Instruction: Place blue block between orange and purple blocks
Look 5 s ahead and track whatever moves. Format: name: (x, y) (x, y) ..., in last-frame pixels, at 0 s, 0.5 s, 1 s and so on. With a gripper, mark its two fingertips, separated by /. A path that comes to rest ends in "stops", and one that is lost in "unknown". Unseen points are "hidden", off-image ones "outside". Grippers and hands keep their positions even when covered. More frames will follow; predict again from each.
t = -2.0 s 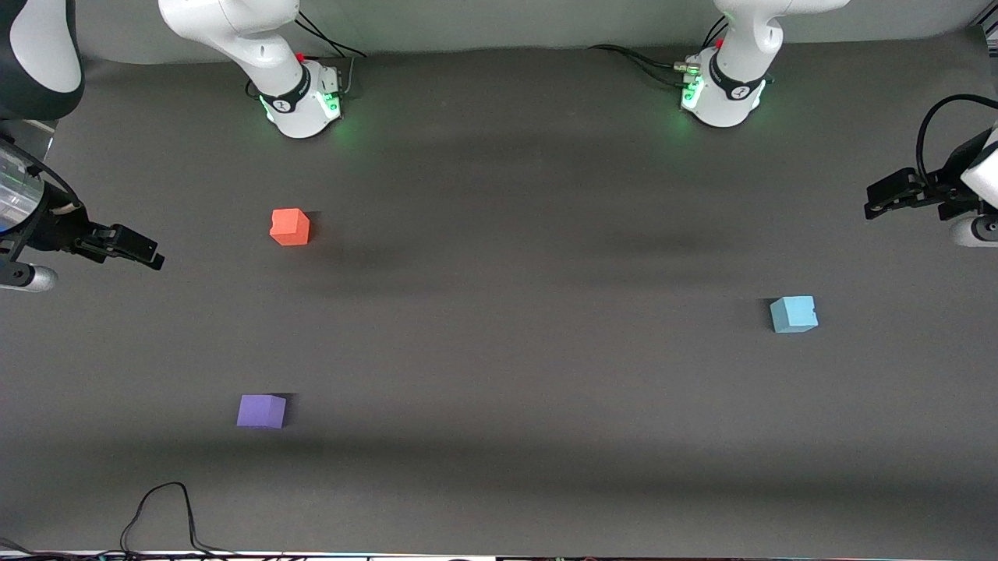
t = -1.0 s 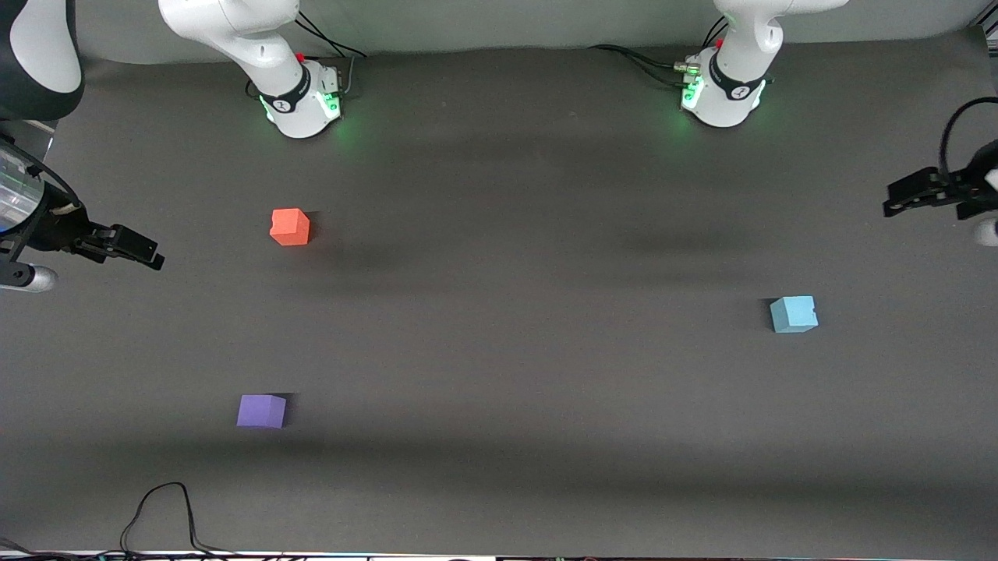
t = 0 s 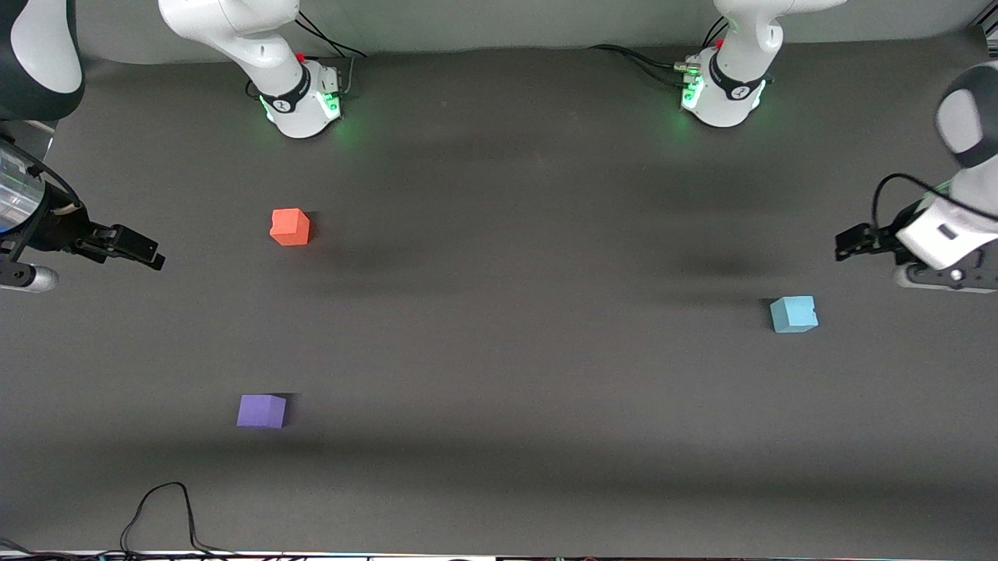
light blue block: (794, 315) (794, 315) (794, 315) (795, 316) (800, 309) (669, 295) (529, 268) (487, 273) (481, 280) stops
robot's left gripper: (840, 256)/(895, 259) (798, 286)/(846, 289) (778, 310)/(822, 313) (781, 315)/(807, 317) (799, 312)/(827, 313) (659, 293)/(689, 290) (505, 274)/(530, 271) (465, 277)/(489, 276) (457, 283)/(497, 281) (531, 301)/(580, 295) (745, 285)/(802, 283)
robot's right gripper: (108, 258)/(160, 264) (108, 258)/(160, 264) (108, 258)/(160, 264) (108, 258)/(160, 264) (108, 258)/(160, 264) (109, 258)/(160, 264) (109, 258)/(160, 264) (109, 257)/(160, 263) (114, 257)/(166, 262) (148, 261)/(200, 263) (305, 255)/(358, 250)

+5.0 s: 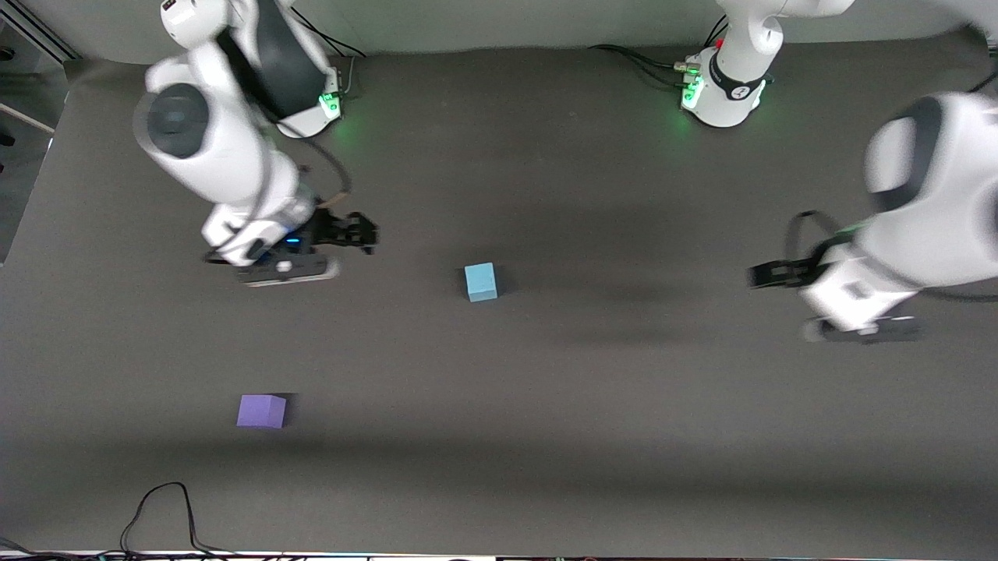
light blue block: (480, 282) (480, 282) (480, 282) (462, 284) (442, 286) (377, 291) (287, 297) (275, 307) (287, 312) stops
robot's left gripper: (760, 281)/(817, 281) (869, 242)/(932, 246) (858, 233)/(922, 239) (859, 220)/(923, 225) (857, 215)/(921, 220) (858, 215)/(923, 220) (850, 216)/(915, 221) (861, 216)/(928, 220) stops
robot's right gripper: (315, 256)/(367, 249) (444, 272)/(488, 263) (461, 280)/(502, 274) (458, 286)/(496, 280) (453, 290)/(477, 287) (318, 281)/(346, 283) (235, 298)/(260, 299) (269, 310)/(291, 310) (277, 314)/(298, 313) (261, 317)/(298, 315) (206, 302)/(248, 296)

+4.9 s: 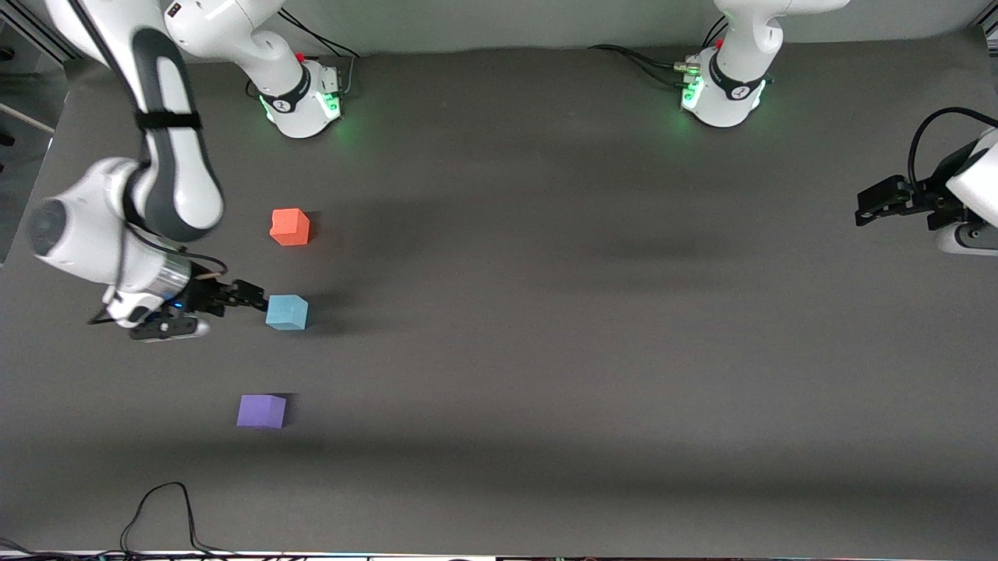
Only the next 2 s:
robot's right gripper: (222, 310)/(262, 305) (142, 278)/(191, 270) (110, 259)/(161, 250) (119, 243)/(172, 236) (124, 238)/(178, 230)

